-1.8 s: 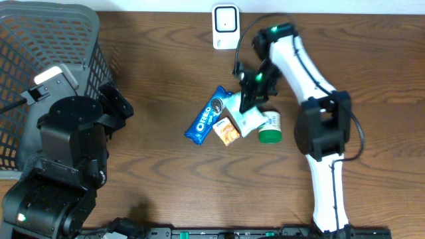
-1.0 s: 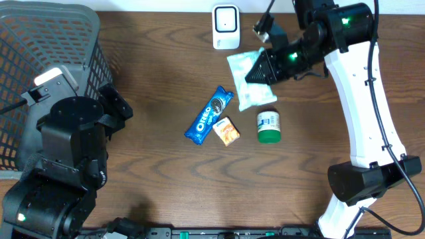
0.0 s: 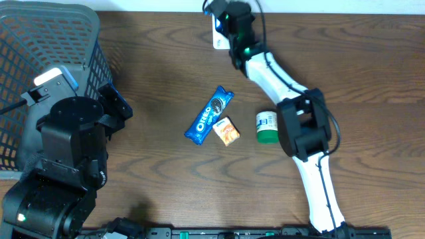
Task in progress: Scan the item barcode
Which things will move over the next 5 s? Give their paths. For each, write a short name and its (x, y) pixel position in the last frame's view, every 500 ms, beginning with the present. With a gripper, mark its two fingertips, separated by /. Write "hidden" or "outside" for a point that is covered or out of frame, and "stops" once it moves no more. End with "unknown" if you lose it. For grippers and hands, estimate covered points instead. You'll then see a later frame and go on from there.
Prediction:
pale green wipes packet: (218, 7) (211, 15) hidden (408, 83) hidden hidden hidden hidden hidden hidden hidden
white bottle with green cap: (268, 127) (269, 127) (272, 127) (268, 127) (270, 127) (269, 127) (270, 127) (271, 127) (271, 127) (271, 128) (273, 135)
robot's right gripper: (230, 6)/(230, 6) (217, 13)/(217, 13) (295, 16)/(295, 16) (409, 75)/(409, 75) (422, 120)/outside (353, 68)/(385, 76) (266, 99)/(295, 103) (253, 120)/(285, 125) (255, 129)/(287, 133) (261, 133)/(282, 136) (263, 139)/(280, 141)

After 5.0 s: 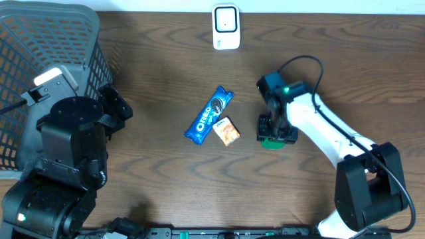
white bottle with green cap: (273, 135) (277, 149) (282, 165) (282, 179) (272, 183) (267, 185) (267, 185) (268, 185) hidden hidden hidden
robot's right gripper: (263, 139)/(280, 141) (264, 158)/(283, 159) (269, 171)/(289, 171) (269, 187)/(289, 187) (260, 187)/(284, 187) (252, 167)/(280, 165) (249, 131)/(282, 128) (264, 152)/(302, 154) (250, 191)/(283, 194) (259, 194)/(282, 197) (260, 195)/(280, 199)

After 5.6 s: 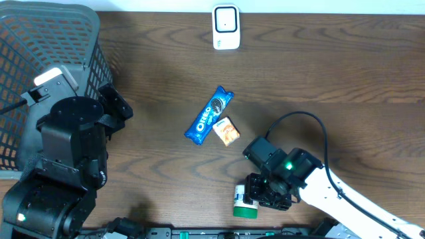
white bottle with green cap: (246, 201) (247, 202) hidden hidden hidden hidden (256, 209) (256, 205) (255, 189) (255, 160) (255, 155)
robot's right gripper: (246, 201)/(266, 205) (244, 204)/(278, 206) (235, 209)/(267, 210) (243, 210)/(261, 211) (240, 218)/(266, 217) (251, 221)/(270, 221) (246, 215)/(266, 214) (251, 213)/(273, 213) (242, 195)/(262, 196) (245, 154)/(266, 156) (242, 146)/(273, 147)

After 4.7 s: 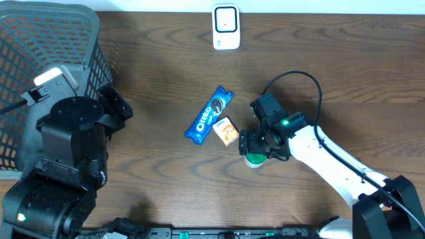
white bottle with green cap: (255, 155) (255, 155) (255, 155) (255, 155) (255, 155) (258, 161) (240, 110) (207, 56) (214, 27) (234, 13) (224, 31)
robot's right gripper: (241, 147)/(270, 148) (243, 138)/(275, 140) (240, 152)/(272, 154) (243, 157)/(273, 159) (244, 157)/(264, 157) (247, 162)/(266, 163) (225, 108)/(243, 112) (196, 43)/(208, 54) (209, 14)/(210, 31) (230, 2)/(226, 20) (220, 18)/(217, 36)

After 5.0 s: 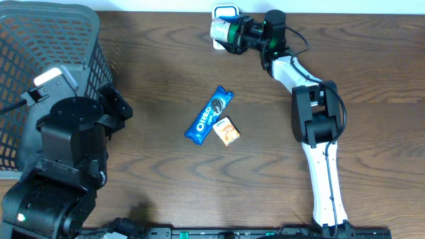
white bottle with green cap: (224, 31) hidden hidden (192, 28) (263, 51) (334, 74) (386, 92) (410, 103) (414, 105) stops
robot's right gripper: (220, 18)/(217, 36) outside/(221, 8) outside (170, 40)/(188, 42) (248, 56)/(269, 55) (336, 65)/(355, 70) (389, 87)/(406, 97) (424, 74)/outside (297, 47)/(329, 54) (209, 104)/(239, 110) (213, 121)/(240, 134)

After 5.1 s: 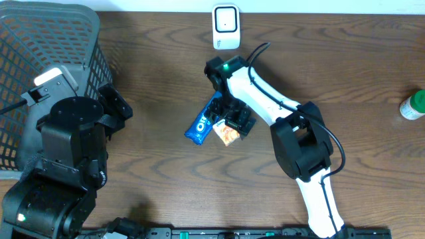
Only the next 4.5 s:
small orange and white packet: (226, 131) (226, 132) (244, 150) (240, 108) (236, 65) hidden (226, 13) hidden (345, 54) (377, 53)
robot's right gripper: (216, 124)/(241, 138) (218, 128)/(235, 141) (233, 151)/(253, 156) (240, 143)/(259, 148) (231, 76)/(247, 76) (225, 8)/(242, 4) (217, 11)/(235, 7) (231, 29)/(248, 27) (355, 45)/(377, 54) (379, 67)/(404, 80)

